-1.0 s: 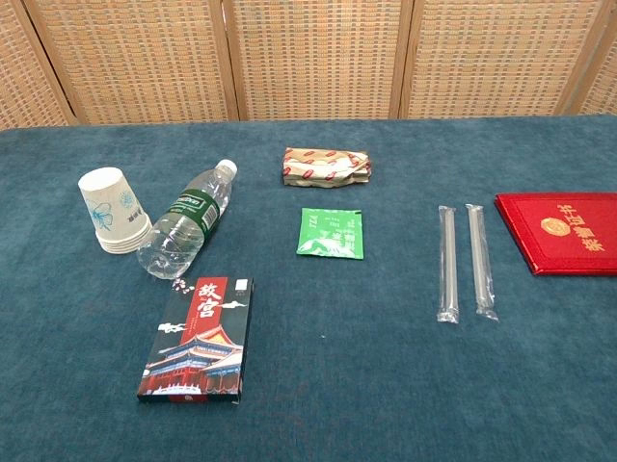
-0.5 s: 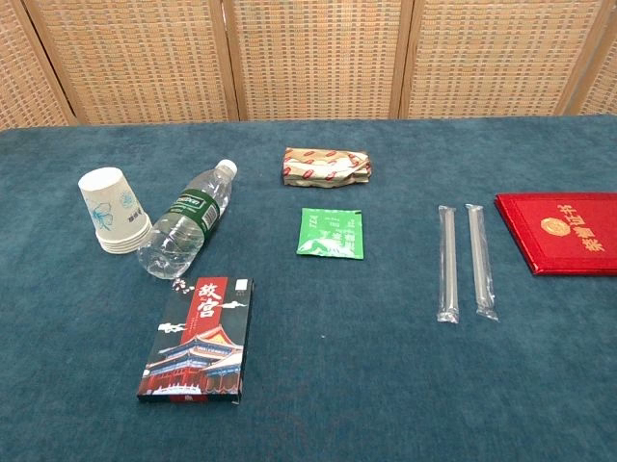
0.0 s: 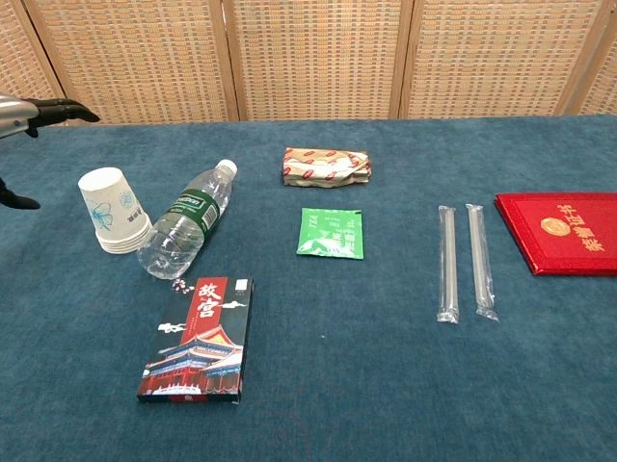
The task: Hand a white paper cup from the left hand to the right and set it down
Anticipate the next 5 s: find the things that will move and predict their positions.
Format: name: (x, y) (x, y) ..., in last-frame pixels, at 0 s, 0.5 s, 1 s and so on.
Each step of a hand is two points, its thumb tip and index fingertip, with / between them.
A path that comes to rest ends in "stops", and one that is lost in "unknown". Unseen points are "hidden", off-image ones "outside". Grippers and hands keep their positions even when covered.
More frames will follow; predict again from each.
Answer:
stack of white paper cups: (115, 210) (116, 209) (111, 182) (137, 119) (264, 117) (333, 115) (361, 113) (374, 109) (371, 116) (367, 122) (366, 117)
single white paper cup: (118, 217) (118, 216) (116, 188) (148, 123) (275, 117) (343, 115) (371, 113) (385, 109) (382, 116) (379, 122) (379, 117)
left robot hand: (40, 205)/(99, 119) (100, 219)/(129, 176) (107, 194)/(124, 158) (128, 117)/(134, 87) (250, 105)/(241, 96) (322, 100)/(308, 93) (352, 97)/(336, 93) (365, 91)/(349, 90) (364, 99)/(347, 96) (360, 105)/(343, 103) (358, 98)/(342, 97)
right robot hand: outside outside outside outside outside (565, 90)/(510, 10) (497, 102)/(456, 38) (445, 115)/(421, 65) (419, 101)/(408, 76) (413, 107)/(398, 82) (410, 99)/(403, 91)

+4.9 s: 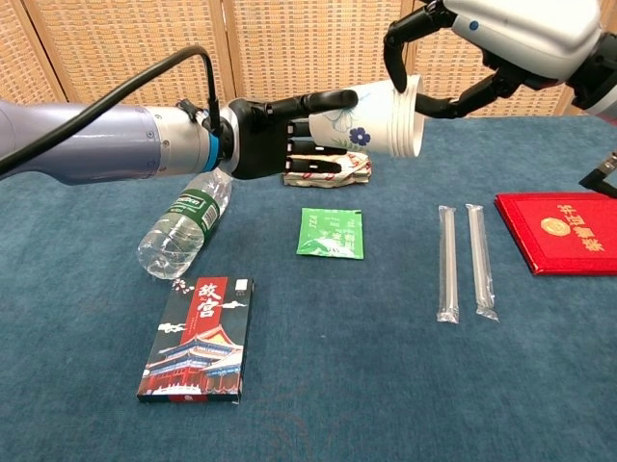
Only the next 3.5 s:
stack of white paper cups: (365, 117) (367, 116) (339, 106) (242, 88) (133, 128) (80, 174) (102, 188) (95, 189)
single white paper cup: (378, 117) (383, 116) (417, 108) (485, 116) (508, 170) (516, 211) (549, 254) (515, 264)
left robot hand: (358, 97)/(341, 97) (361, 99)/(343, 98) (333, 90)/(317, 89) (235, 74)/(223, 65) (126, 129)/(131, 103) (68, 177)/(81, 139) (51, 159)/(69, 91) (14, 73)/(0, 19)
right robot hand: (410, 100)/(402, 91) (412, 96)/(408, 89) (457, 85)/(454, 77) (530, 92)/(525, 85) (536, 150)/(532, 148) (511, 178)/(482, 168) (526, 142)/(432, 83) (615, 72)/(595, 21)

